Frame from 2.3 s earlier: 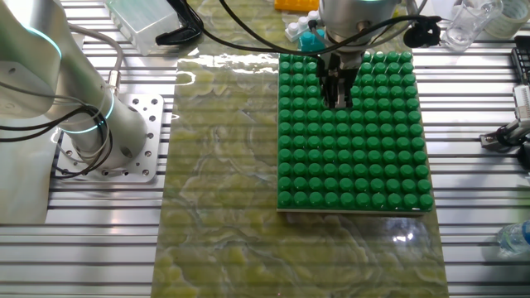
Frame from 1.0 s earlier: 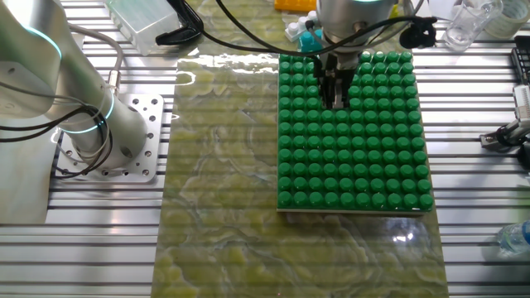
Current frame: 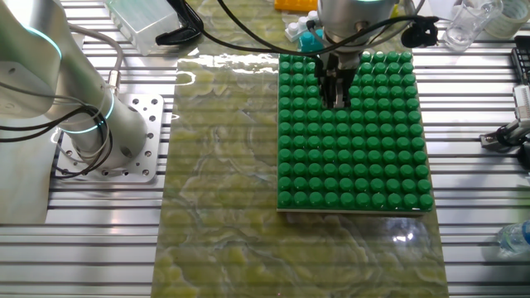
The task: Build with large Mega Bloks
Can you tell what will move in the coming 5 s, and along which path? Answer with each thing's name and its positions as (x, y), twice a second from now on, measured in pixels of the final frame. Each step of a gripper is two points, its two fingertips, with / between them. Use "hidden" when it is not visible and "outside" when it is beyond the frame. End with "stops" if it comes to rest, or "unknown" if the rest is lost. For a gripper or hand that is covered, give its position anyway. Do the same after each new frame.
gripper: (327, 105)/(327, 105) (327, 105)/(327, 105) (326, 105)/(326, 105) (326, 102)/(326, 102) (326, 99)/(326, 99) (325, 89)/(325, 89) (324, 82)/(324, 82) (324, 82)/(324, 82) (325, 82)/(325, 82) (325, 81)/(325, 81) (332, 74)/(332, 74)

